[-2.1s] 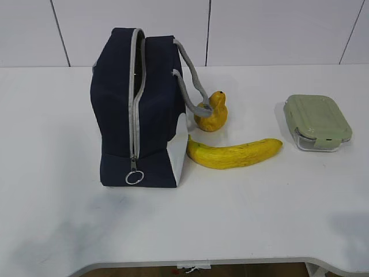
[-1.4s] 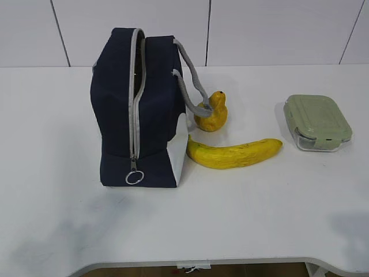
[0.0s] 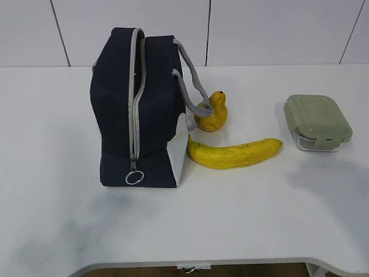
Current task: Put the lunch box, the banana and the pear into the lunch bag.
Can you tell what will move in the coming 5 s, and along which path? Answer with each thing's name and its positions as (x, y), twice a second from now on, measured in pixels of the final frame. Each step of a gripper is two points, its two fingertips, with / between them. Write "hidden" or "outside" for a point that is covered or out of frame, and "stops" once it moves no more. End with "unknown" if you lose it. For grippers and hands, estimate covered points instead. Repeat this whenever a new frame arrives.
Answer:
green-lidded lunch box: (318, 122) (318, 122) (318, 122) (318, 122) (318, 122) (318, 122) (318, 122) (318, 122) (315, 122) (309, 122) (304, 122)
robot's right gripper: outside outside outside outside outside (360, 96)/outside (357, 97)/(368, 112) (347, 110)/(358, 126) (340, 110)/(350, 127) (317, 110)/(327, 126) (312, 111)/(322, 126)

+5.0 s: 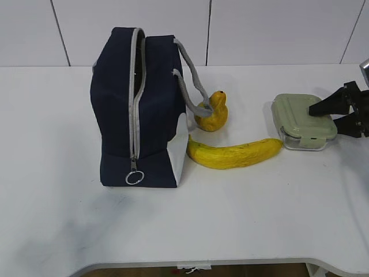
green-lidded lunch box: (304, 122) (304, 120) (304, 118) (306, 113) (314, 90) (290, 64) (244, 40) (200, 26) (179, 20) (169, 22) (169, 52)
robot's left gripper: outside outside outside outside outside outside outside (47, 66)/(61, 55) (95, 72)/(107, 62) (109, 72)/(110, 71) (110, 67)/(111, 66)
robot's right gripper: (312, 111)/(322, 126) (313, 111)/(320, 123) (313, 111)/(320, 123) (319, 101)/(327, 114) (327, 82)/(336, 96) (314, 49)/(322, 65) (257, 26)/(264, 45) (215, 4)/(222, 26) outside/(205, 20) outside/(195, 21) (178, 28)/(190, 46)

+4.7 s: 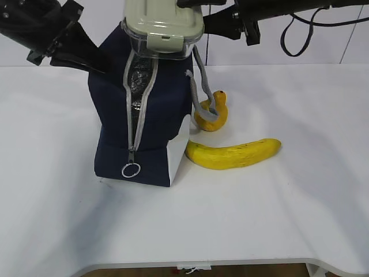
green-lidded lunch box: (163, 24) (171, 66) (162, 84) (153, 102) (147, 115) (146, 120) (143, 124) (141, 125) (139, 126) (137, 126) (136, 126)
navy lunch bag: (140, 107) (144, 106) (142, 109) (140, 112) (139, 115) (138, 116) (137, 115) (137, 113) (136, 111) (134, 111) (133, 111)
robot's left gripper: (109, 68)/(110, 68) (111, 66)/(111, 66) (112, 65)/(113, 64) (107, 71)/(108, 70) (106, 74)/(106, 73) (105, 75)/(105, 74) (103, 76)/(104, 76) (103, 78)/(103, 78) (102, 80)/(103, 79) (100, 82)/(100, 82) (99, 83)/(99, 83)
robot's right gripper: (180, 1)/(191, 23) (184, 52)/(197, 66) (169, 66)/(183, 79) (149, 91)/(163, 102) (150, 112)/(163, 123) (145, 113)/(161, 126) (143, 108)/(161, 125) (142, 87)/(162, 101) (156, 68)/(179, 79) (208, 32)/(237, 37) (253, 100)/(288, 103)

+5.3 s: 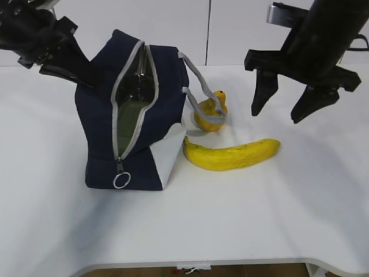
yellow banana: (231, 156) (231, 156) (231, 156) (231, 156) (231, 156) (231, 156) (231, 158) (233, 160) (249, 156) (256, 141) (236, 102)
robot's right gripper: (253, 112)/(289, 118) (247, 114)/(276, 133) (245, 125)/(267, 146) (241, 139)/(261, 160) (240, 144)/(259, 164) (240, 148)/(259, 169) (241, 150)/(260, 169) (245, 154)/(256, 164) (260, 143)/(276, 148) (267, 120)/(283, 122) (278, 37)/(297, 39)

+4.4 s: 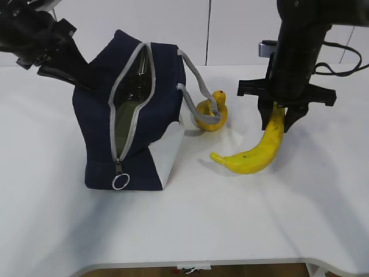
green-lidded lunch box: (134, 126) (139, 126) (144, 126) (146, 126) (146, 126) (146, 126) (146, 126) (146, 126) (146, 126) (144, 125) (142, 125)
yellow banana: (261, 148) (240, 110) (219, 71) (191, 56) (176, 62) (163, 68) (159, 83) (159, 103) (159, 116) (156, 121) (154, 122)
navy lunch bag: (131, 111) (136, 109) (141, 107) (144, 106) (144, 106) (144, 106) (144, 106) (144, 106) (144, 106) (142, 106) (141, 106)
robot's left gripper: (97, 86)/(97, 86) (94, 88)/(95, 88) (110, 73)/(110, 72) (111, 70)/(112, 70) (111, 70)/(112, 70) (111, 70)/(112, 70) (111, 70)/(112, 70) (111, 70)/(112, 70) (111, 70)/(112, 70) (110, 72)/(111, 71) (109, 73)/(109, 73)
robot's right gripper: (265, 128)/(281, 130) (279, 63)/(297, 64) outside/(253, 2) (181, 28)/(193, 31) (162, 33)/(173, 34) (152, 43)/(161, 44) (150, 50)/(161, 52) (144, 51)/(162, 54) (188, 32)/(210, 29) (220, 52)/(245, 49) (211, 82)/(235, 81)

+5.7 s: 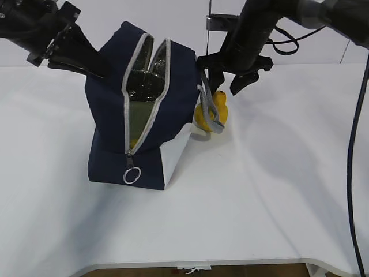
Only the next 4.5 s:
yellow pear: (212, 113) (212, 113) (212, 113) (224, 84) (200, 43) (163, 42) (163, 70) (147, 91) (142, 97) (141, 98)
robot's right gripper: (210, 93)/(231, 92) (210, 99)/(230, 99) (213, 100)/(225, 100) (225, 71)/(237, 70) (212, 23)/(225, 26) (166, 5)/(179, 13) (169, 52)/(181, 58) (161, 42)/(186, 54) (183, 39)/(210, 48) (172, 70)/(196, 81)

